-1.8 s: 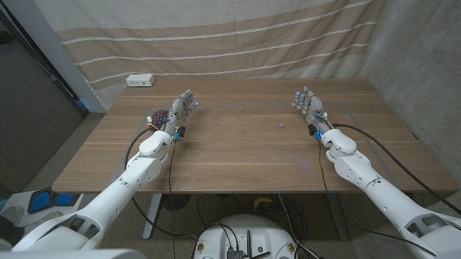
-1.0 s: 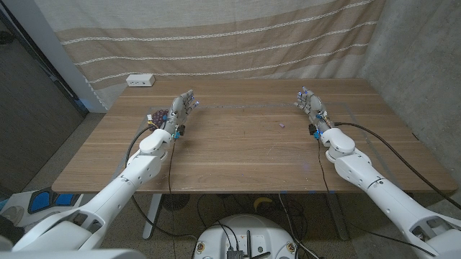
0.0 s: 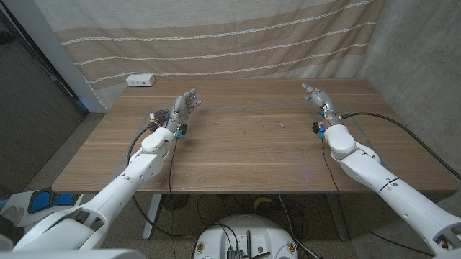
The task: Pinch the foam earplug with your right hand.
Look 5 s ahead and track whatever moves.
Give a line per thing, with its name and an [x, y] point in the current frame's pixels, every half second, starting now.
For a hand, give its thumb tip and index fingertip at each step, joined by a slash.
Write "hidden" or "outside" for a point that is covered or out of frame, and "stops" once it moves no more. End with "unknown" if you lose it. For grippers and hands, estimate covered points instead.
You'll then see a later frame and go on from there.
right robot hand: [307, 89]/[303, 85] [308, 88]/[303, 83] [307, 87]/[302, 83] [301, 86]/[305, 83] [295, 87]/[305, 84] [290, 91]/[301, 86] [286, 97]/[297, 90] [284, 102]/[293, 94] [281, 106]/[290, 99] [279, 109]/[287, 101] [277, 113]/[285, 104]

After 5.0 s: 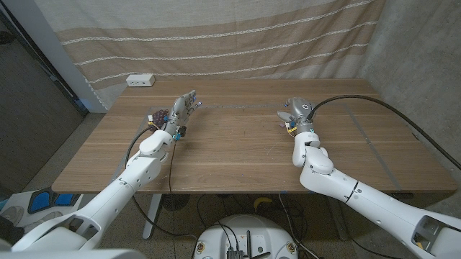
right robot hand: [277, 113]/[285, 104] [277, 116]/[285, 107] [277, 118]/[284, 110] [276, 121]/[283, 113] [276, 123]/[282, 116] [276, 125]/[281, 120] [277, 127]/[281, 122] [279, 127]/[281, 123] [279, 127]/[282, 123] [280, 126]/[282, 122] [282, 122]/[283, 118]

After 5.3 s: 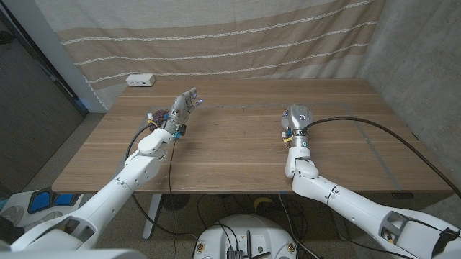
small pink foam earplug: hidden hidden hidden [280, 96] [277, 96] [275, 95] [274, 94] [274, 91] [274, 88] [275, 86] [276, 84]
right robot hand: [282, 118]/[284, 114] [283, 111]/[283, 106] [283, 104]/[283, 99] [282, 99]/[281, 95] [278, 98]/[278, 94] [276, 98]/[276, 94] [275, 96]/[275, 94] [275, 93]/[275, 90] [275, 90]/[276, 87] [275, 88]/[276, 85] [276, 87]/[277, 83]

